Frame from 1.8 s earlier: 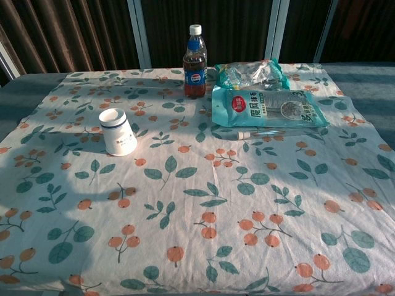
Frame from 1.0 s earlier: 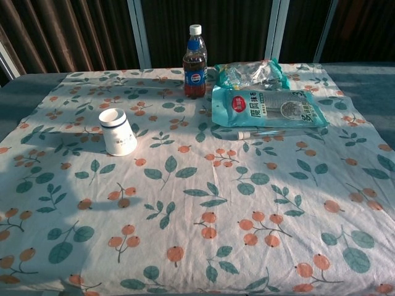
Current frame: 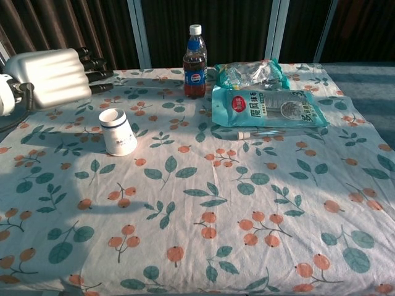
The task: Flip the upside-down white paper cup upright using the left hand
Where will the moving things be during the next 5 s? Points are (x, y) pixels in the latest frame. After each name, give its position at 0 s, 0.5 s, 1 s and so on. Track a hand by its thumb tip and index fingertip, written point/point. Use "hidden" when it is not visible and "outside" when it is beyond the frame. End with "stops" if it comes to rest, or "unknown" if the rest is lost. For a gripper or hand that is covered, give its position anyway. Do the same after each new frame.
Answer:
silver robot hand with black fingers: (67, 97)/(113, 86) (86, 115)/(129, 102) (102, 123)/(144, 107) (102, 134)/(141, 118) (104, 136)/(147, 125) (108, 137)/(142, 130) (103, 130)/(136, 115) (107, 138)/(134, 113) (104, 148)/(130, 117) (98, 148)/(127, 117) (101, 147)/(133, 118)

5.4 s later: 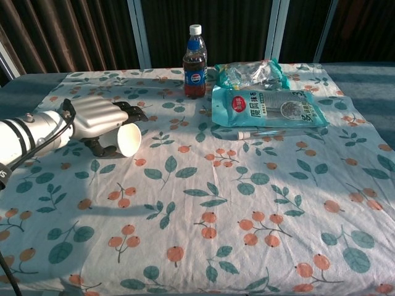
white paper cup: (118, 139) (117, 140) (117, 138) (128, 125) (129, 111) (125, 125) (122, 128) (118, 127) stops
silver robot hand with black fingers: (115, 148)/(147, 120) (116, 150)/(145, 123) (123, 145)/(145, 121) (134, 128)/(148, 96) (131, 112)/(138, 73) (127, 128)/(135, 92) (119, 136)/(129, 101) (96, 135)/(112, 100) (39, 116)/(66, 80) outside outside

